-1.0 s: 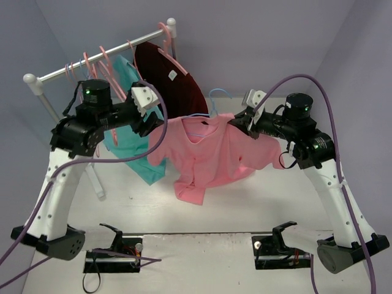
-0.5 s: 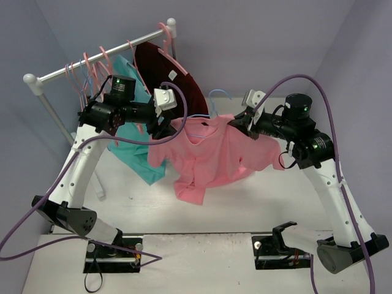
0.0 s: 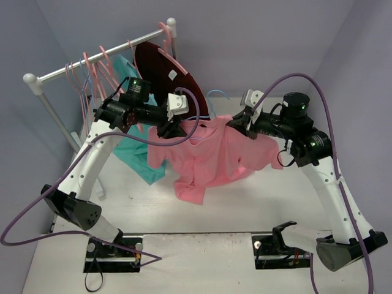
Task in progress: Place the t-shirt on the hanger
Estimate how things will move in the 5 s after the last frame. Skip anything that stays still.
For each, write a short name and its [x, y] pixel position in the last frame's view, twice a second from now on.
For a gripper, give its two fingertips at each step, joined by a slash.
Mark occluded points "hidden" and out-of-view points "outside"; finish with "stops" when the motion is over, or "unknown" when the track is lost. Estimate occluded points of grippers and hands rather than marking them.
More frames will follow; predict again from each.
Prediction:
pink t-shirt: [210, 154] [203, 159] [201, 162] [195, 166] [172, 167] [158, 163] [165, 147] [170, 142] [170, 145] [172, 139] [172, 135]
blue wire hanger: [209, 123] [204, 130] [205, 132] [199, 137] [160, 131] [138, 116] [146, 88] [154, 81] [148, 87] [170, 81] [163, 72]
robot's left gripper: [186, 129]/[187, 133] [184, 136]/[184, 136] [179, 145]/[179, 145] [173, 155]/[173, 155] [140, 153]/[140, 153] [122, 144]/[122, 144] [144, 109]/[144, 109] [161, 92]/[161, 92] [138, 104]/[138, 104] [168, 99]/[168, 99] [163, 89]/[163, 89]
robot's right gripper: [226, 121]/[226, 121] [225, 129]/[229, 119] [232, 140]/[243, 122] [251, 125]/[272, 110] [254, 118]/[276, 108] [251, 119]/[273, 109] [248, 121]/[270, 110] [244, 125]/[264, 114] [241, 128]/[261, 117] [238, 129]/[257, 118] [238, 133]/[256, 121]

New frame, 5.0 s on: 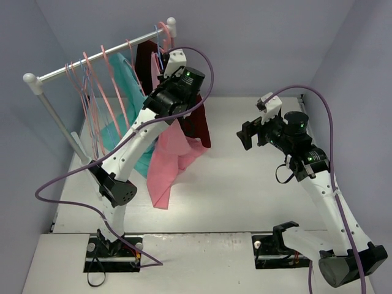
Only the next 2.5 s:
blue wire hanger: [163, 71] [158, 69] [156, 72] stops
robot's left gripper: [163, 89]/[163, 89] [151, 82]/[151, 82] [156, 96]/[163, 94] [132, 85]/[157, 85] [47, 148]/[75, 144] [56, 158]/[84, 155]
robot's right gripper: [238, 133]/[256, 121] [235, 134]/[253, 122] [235, 135]/[254, 123] [248, 113]/[273, 101] [297, 117]/[331, 117] [296, 124]/[328, 126]

